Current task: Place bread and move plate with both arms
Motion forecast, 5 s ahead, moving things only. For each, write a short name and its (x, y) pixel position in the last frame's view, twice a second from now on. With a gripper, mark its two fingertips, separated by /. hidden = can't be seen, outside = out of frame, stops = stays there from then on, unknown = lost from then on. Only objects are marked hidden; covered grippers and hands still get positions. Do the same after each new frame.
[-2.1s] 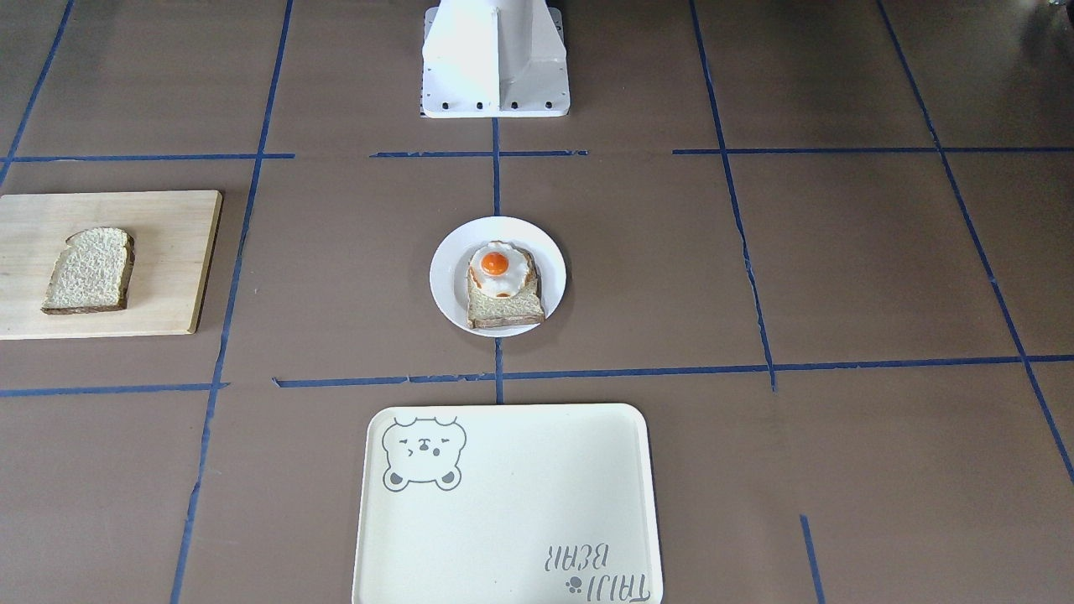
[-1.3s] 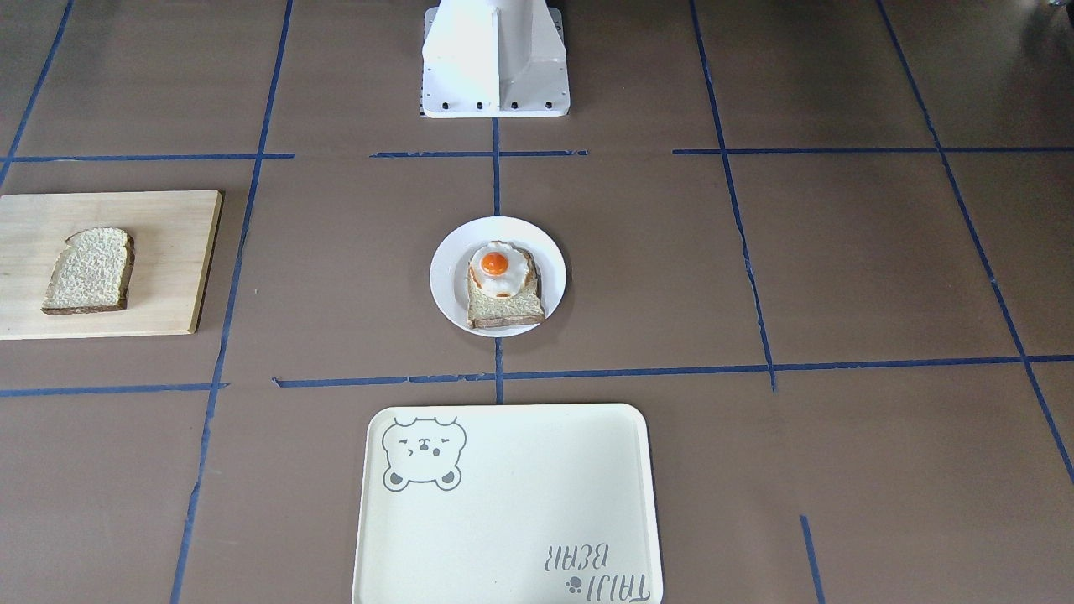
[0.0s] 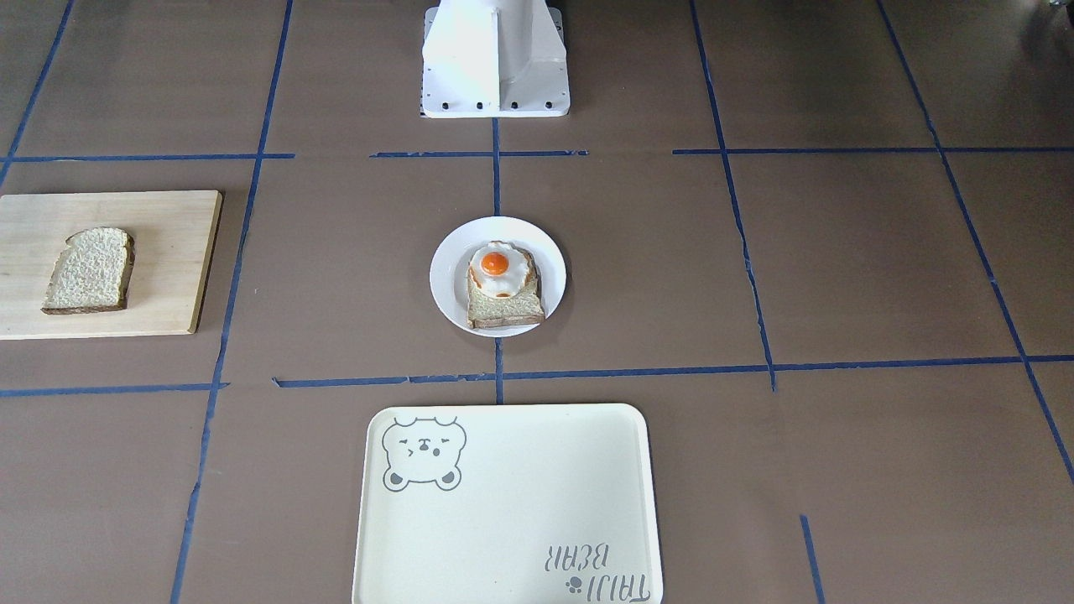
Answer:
robot's right gripper: outside outside (33, 258)/outside (86, 266)/(30, 267) (92, 279)/(37, 278) (85, 275)/(32, 273) (81, 275)/(39, 273) (77, 275)/(54, 274) stops

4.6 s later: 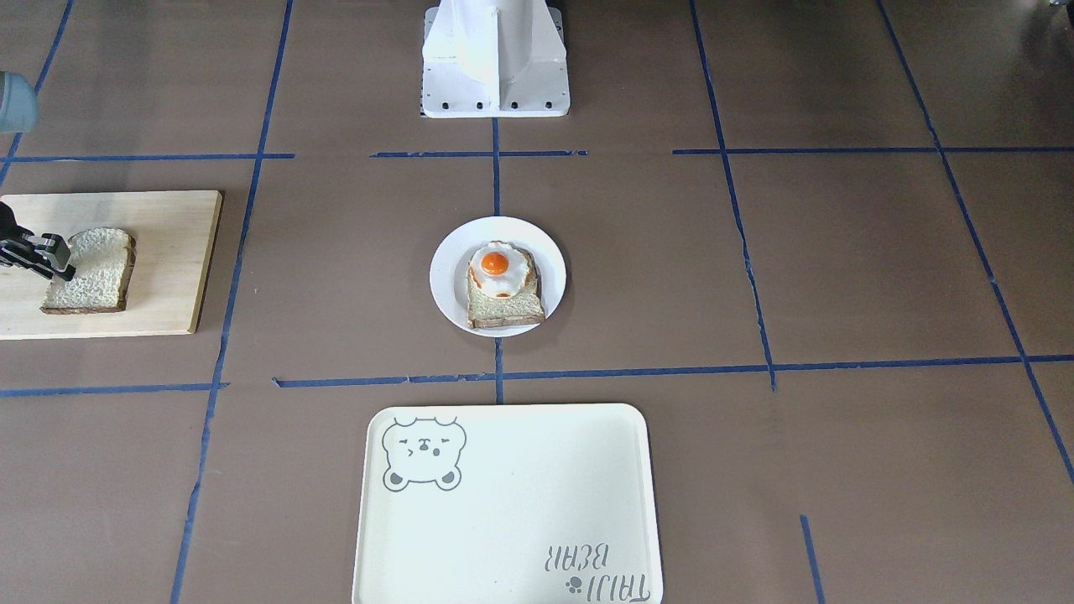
plain bread slice: (91, 270) (91, 271) (92, 272) (103, 266) (118, 259) (175, 253) (356, 253) (451, 251) (503, 256) (498, 269) (497, 272)
robot's right gripper: (73, 275)/(56, 274) (72, 276)/(59, 275) (62, 275)/(58, 275) (35, 247)/(33, 247) (37, 228)/(36, 228) (128, 242)/(127, 242) (326, 238)/(325, 239) (457, 222)/(456, 223) (474, 248)/(473, 249) (465, 264)/(464, 264) (471, 263)/(458, 267)

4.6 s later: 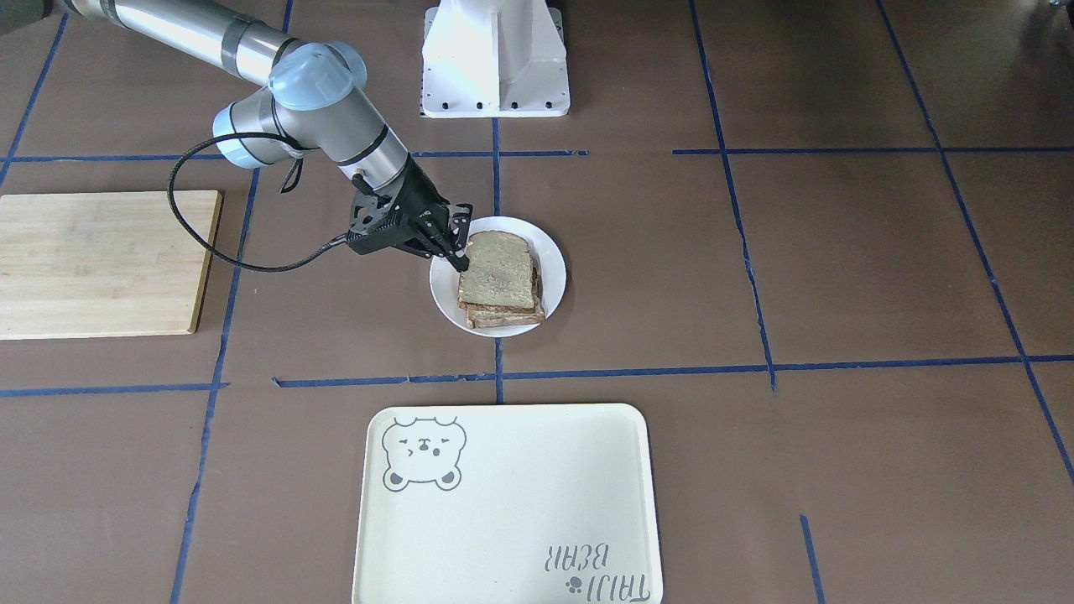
robot's left gripper: outside outside outside (1010, 269)/(955, 258) (908, 279)/(864, 269) (825, 291)/(790, 281) (739, 277)/(716, 264) (654, 262)/(633, 247) (615, 258)/(593, 241) (593, 258)/(571, 244) (584, 262)/(564, 252)
robot's right gripper: (464, 265)/(463, 265) (474, 262)/(455, 268) (465, 265)/(412, 279) (392, 274)/(327, 283) (292, 262)/(212, 274) (212, 257)/(126, 273) (186, 254)/(102, 270) (171, 253)/(86, 268) stops

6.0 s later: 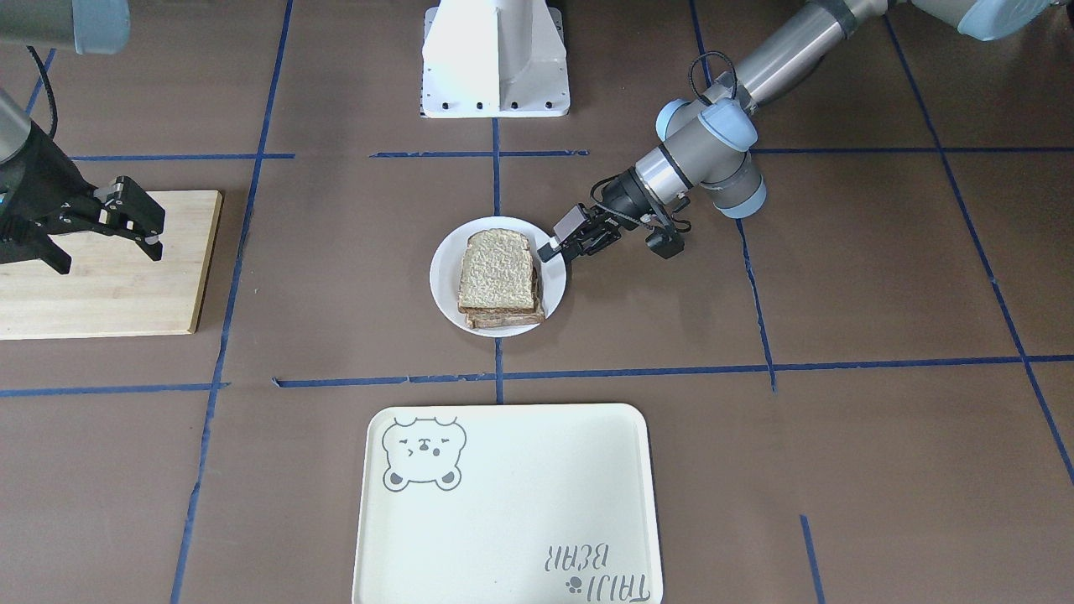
plain bread slice: (497, 272) (497, 272) (494, 278) (490, 288) (487, 300) (491, 361) (496, 436) (502, 510) stops
round white plate: (497, 277) (497, 277) (494, 278) (489, 284) (484, 295) (489, 353) (496, 422) (503, 492) (508, 498) stops
brown-crusted bread slice: (505, 289) (505, 289) (503, 292) (499, 299) (494, 311) (501, 371) (510, 442) (519, 513) stops
robot's left gripper: (555, 263)/(540, 257) (547, 267)/(533, 262) (540, 266)/(535, 265) (530, 262)/(528, 262) (528, 269)/(527, 268) (531, 344)/(530, 345) (538, 424)/(537, 425) (539, 450)/(538, 451) (553, 450)/(547, 456) (640, 408)/(619, 430) (807, 378)/(785, 397)
robot's right gripper: (157, 254)/(73, 267) (152, 255)/(68, 267) (147, 254)/(62, 266) (143, 254)/(58, 265) (123, 253)/(38, 265) (80, 245)/outside (68, 247)/outside (66, 250)/outside (66, 252)/outside (64, 252)/outside (15, 243)/outside

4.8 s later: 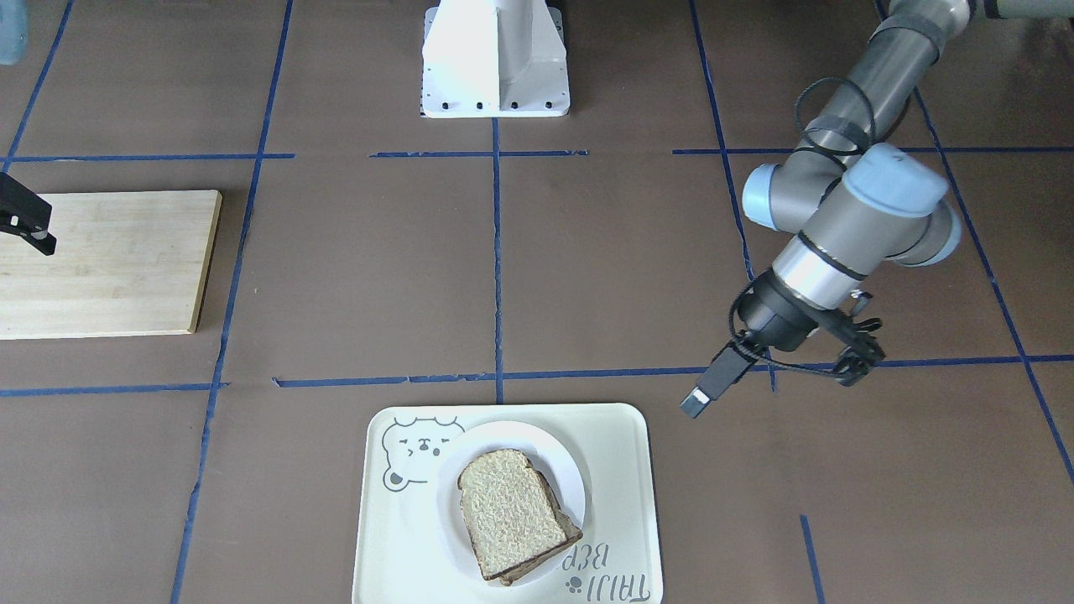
robot's left gripper: (712, 388)/(689, 411) (910, 363)/(883, 375) (1051, 325)/(1003, 328) outside/(1062, 265) outside outside outside stops
robot's right gripper: (50, 249)/outside outside outside outside outside outside outside outside outside outside outside

